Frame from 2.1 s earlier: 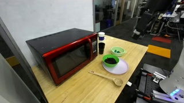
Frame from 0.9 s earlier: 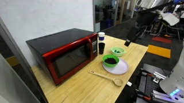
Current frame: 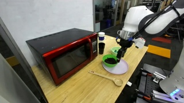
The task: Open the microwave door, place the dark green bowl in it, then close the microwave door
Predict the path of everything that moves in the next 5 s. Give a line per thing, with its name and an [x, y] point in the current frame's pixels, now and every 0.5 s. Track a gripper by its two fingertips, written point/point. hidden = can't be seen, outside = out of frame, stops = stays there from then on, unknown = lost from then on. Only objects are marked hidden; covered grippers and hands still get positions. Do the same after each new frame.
lavender plate: [115, 66] [115, 66] [115, 66] [115, 66] [115, 66] [115, 66] [115, 66] [115, 66] [115, 65] [116, 64] [118, 63]
dark green bowl: [111, 61] [111, 61] [111, 61] [111, 61] [111, 61] [111, 61] [111, 61] [111, 61] [111, 60] [112, 60] [114, 58]
gripper: [121, 57]/[118, 61] [121, 56]/[118, 61] [121, 59]/[118, 64] [118, 62]/[117, 69] [117, 64]/[118, 71] [118, 69]/[118, 73] [118, 70]/[119, 75] [118, 71]/[119, 75] [119, 72]/[120, 75] [119, 72]/[119, 73] [118, 71]/[118, 72]

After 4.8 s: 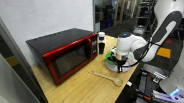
lavender plate: [118, 64] [119, 62] [119, 60] [120, 58] [119, 56] stops
dark green bowl: [113, 59] [114, 57] [115, 55] [116, 53] [115, 51] stops
light green bowl: [118, 51] [119, 50] hidden hidden hidden hidden [119, 45] stops
gripper: [118, 72]/[119, 72] [118, 70]/[118, 70] [119, 67]/[119, 67] [118, 64]/[118, 65] [117, 62]/[117, 62] [117, 61]/[117, 62] [118, 58]/[117, 62] [115, 56]/[114, 61] [112, 53]/[111, 57] [110, 51]/[109, 55] [106, 48]/[104, 52]

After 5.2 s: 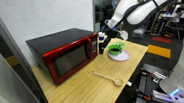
red microwave door: [70, 59] [70, 59] [70, 59] [70, 59] [70, 59] [70, 59] [70, 59] [71, 60] [72, 61] [74, 62] [74, 62]
gripper: [105, 47]/[102, 51] [100, 45]/[96, 49] [95, 44]/[90, 48] [93, 42]/[87, 46] [93, 43]/[87, 47] [92, 42]/[87, 46] [91, 44]/[87, 46] [90, 45]/[89, 46] [91, 45]/[89, 46] [97, 49]/[95, 50] [105, 42]/[100, 45]

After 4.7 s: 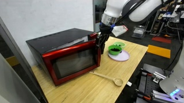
red microwave door: [74, 62] [74, 62] [74, 62] [74, 62] [74, 62] [74, 62] [74, 62] [75, 63] [77, 66] [78, 72] [79, 78]
gripper: [101, 46]/[97, 48] [107, 38]/[101, 42] [106, 35]/[99, 38] [101, 35]/[93, 37] [97, 36]/[90, 38] [97, 39]/[89, 42] [97, 42]/[89, 44] [98, 44]/[90, 47] [99, 47]/[90, 49] [98, 50]/[89, 53] [99, 57]/[91, 60]

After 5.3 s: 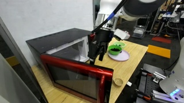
red microwave door: [78, 81] [74, 83] stops
gripper: [100, 60]/[92, 65] [101, 69]/[95, 77] [103, 60]/[98, 66] [106, 51]/[102, 55] [108, 47]/[104, 51] stops

